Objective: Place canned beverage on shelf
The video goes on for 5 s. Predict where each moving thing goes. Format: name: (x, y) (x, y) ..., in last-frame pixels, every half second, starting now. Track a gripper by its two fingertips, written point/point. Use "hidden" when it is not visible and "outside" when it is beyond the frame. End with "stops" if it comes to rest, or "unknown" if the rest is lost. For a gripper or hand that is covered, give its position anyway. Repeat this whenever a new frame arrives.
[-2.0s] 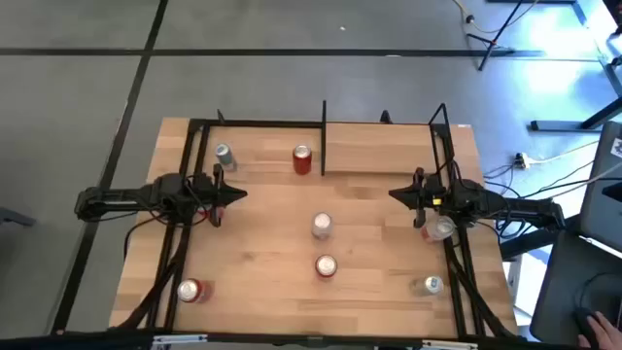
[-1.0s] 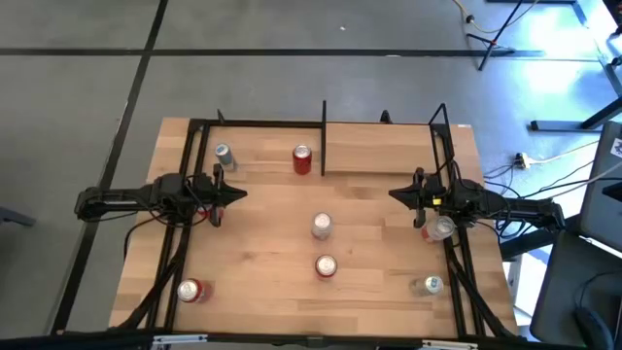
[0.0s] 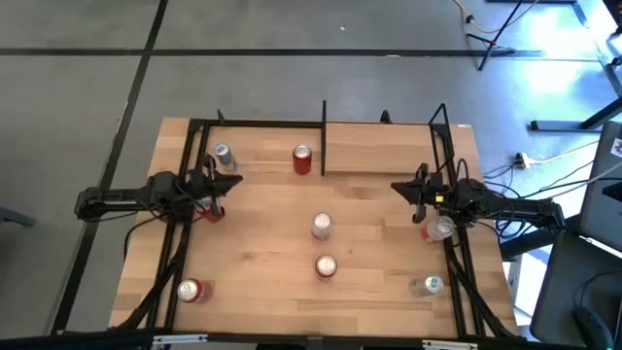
robot's left gripper: (242, 176)/(242, 176) (232, 162)/(232, 162) (252, 164)/(252, 164) (284, 155)/(284, 158) (304, 158)/(306, 175) (311, 167)/(312, 185) (314, 173)/(313, 200) (323, 197)/(321, 223) (327, 205)/(325, 230) (328, 208)/(324, 232) (324, 212)/(321, 227)
robot's right gripper: (392, 184)/(392, 184) (398, 171)/(398, 171) (394, 167)/(394, 167) (390, 164)/(390, 164) (384, 161)/(384, 161) (378, 163)/(378, 163) stops

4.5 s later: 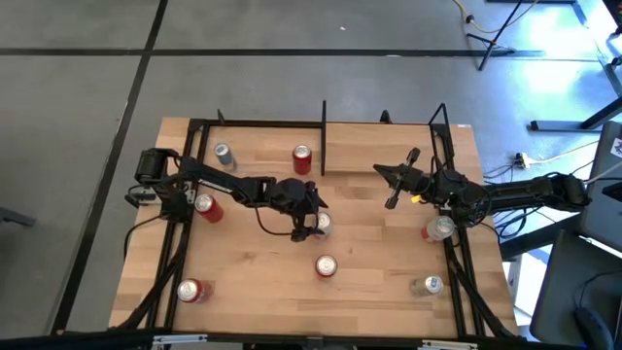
silver and red beverage can: (322, 227) (315, 228) (308, 230) (306, 222) (312, 202) (314, 200) (314, 205) (314, 205) (314, 203) (312, 199) (311, 199)
robot's left gripper: (328, 208)/(324, 232) (324, 212)/(321, 227) (312, 215)/(303, 227) (318, 206)/(312, 219) (311, 179)/(319, 191) (315, 190)/(321, 208) (315, 189)/(312, 212) (318, 191)/(313, 212) (318, 191)/(314, 210) (310, 183)/(317, 195) (307, 186)/(315, 198)
robot's right gripper: (374, 165)/(374, 165) (374, 165)/(374, 165) (370, 176)/(370, 176) (359, 189)/(359, 189) (349, 172)/(349, 172) stops

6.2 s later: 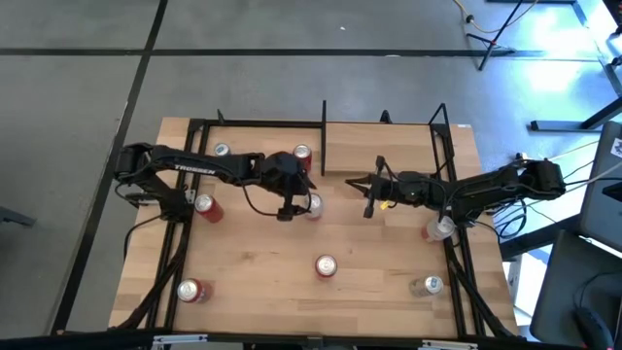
silver and red beverage can: (313, 206) (312, 205) (316, 202) (321, 202) (322, 205) (323, 205) (323, 205) (323, 201) (325, 200) (324, 201) (329, 185)
robot's left gripper: (316, 190)/(311, 211) (317, 193)/(314, 212) (316, 184)/(321, 197) (321, 190)/(327, 204) (320, 185)/(326, 206) (302, 194)/(304, 214) stops
robot's right gripper: (345, 181)/(345, 181) (343, 192)/(345, 181) (344, 185)/(348, 173) (345, 182)/(349, 170) (345, 181)/(349, 169) (333, 206)/(333, 193) (316, 206)/(318, 184) (318, 204)/(320, 182) (319, 208)/(322, 187) (318, 206)/(322, 186) (327, 195)/(329, 180)

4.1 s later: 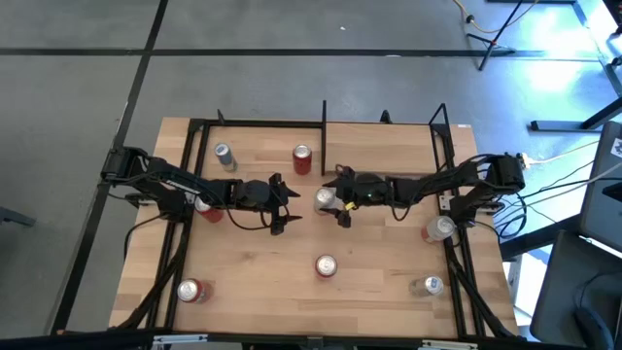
silver and red beverage can: (325, 200) (324, 201) (330, 180) (336, 160) (341, 142) (340, 140) (339, 138) (334, 136) stops
robot's left gripper: (300, 197)/(302, 216) (301, 197)/(302, 216) (300, 200)/(302, 219) (301, 206)/(301, 225) (301, 210)/(300, 230) stops
robot's right gripper: (320, 209)/(323, 187) (318, 205)/(321, 186) (332, 189)/(334, 174) (347, 149)/(348, 135) (337, 143)/(336, 130) (334, 145)/(331, 132) (336, 142)/(334, 128) (332, 136)/(329, 124) (332, 138)/(329, 122) (338, 135)/(337, 117) (346, 149)/(346, 128)

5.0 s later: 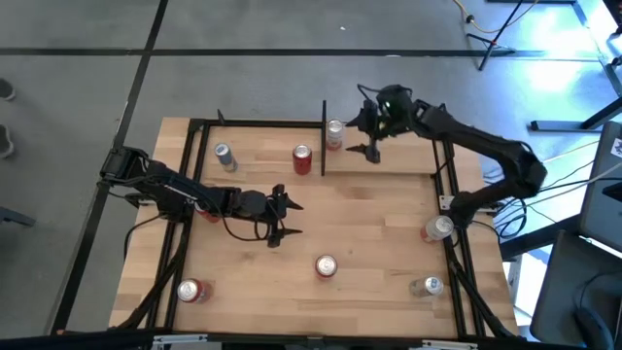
clear plastic bottle with red cap: (437, 229) (437, 229) (437, 229) (437, 229) (426, 228) (407, 226) (381, 222) (359, 218) hidden hidden (352, 228)
robot's left gripper: (303, 211)/(302, 231) (305, 217)/(303, 237) (306, 222)/(305, 242) (304, 229)/(303, 250) (304, 229)/(303, 250) (304, 229)/(303, 250) (304, 229)/(303, 250) (304, 230)/(302, 251) (303, 231)/(302, 252) (304, 231)/(302, 252) (306, 203)/(311, 222)
robot's right gripper: (346, 149)/(346, 128) (371, 183)/(374, 161) (410, 201)/(422, 183) (425, 218)/(441, 203) (432, 230)/(448, 215) (435, 236)/(445, 225) (387, 226)/(393, 211) (365, 225)/(362, 209) (363, 233)/(357, 218) (371, 237)/(365, 215) (370, 239)/(374, 218)

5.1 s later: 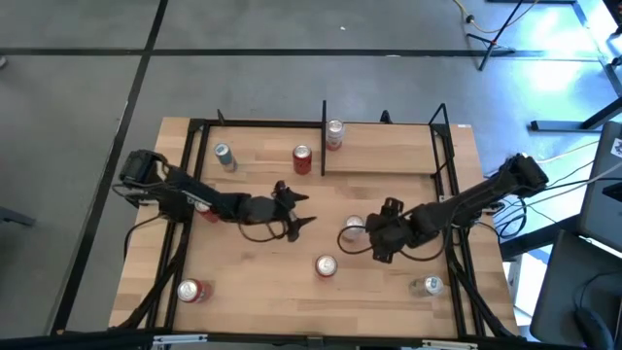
robot's left gripper: (310, 199)/(316, 217) (333, 193)/(339, 210) (338, 208)/(342, 226) (335, 218)/(337, 237) (317, 225)/(317, 245) (317, 227)/(317, 247) stops
robot's right gripper: (370, 240)/(375, 220) (360, 236)/(369, 219) (363, 231)/(373, 214) (370, 225)/(380, 208) (359, 234)/(365, 214) (349, 230)/(356, 210) (346, 230)/(351, 213) (347, 226)/(349, 218) (346, 233)/(353, 210) (344, 232)/(351, 211) (345, 223)/(349, 208)

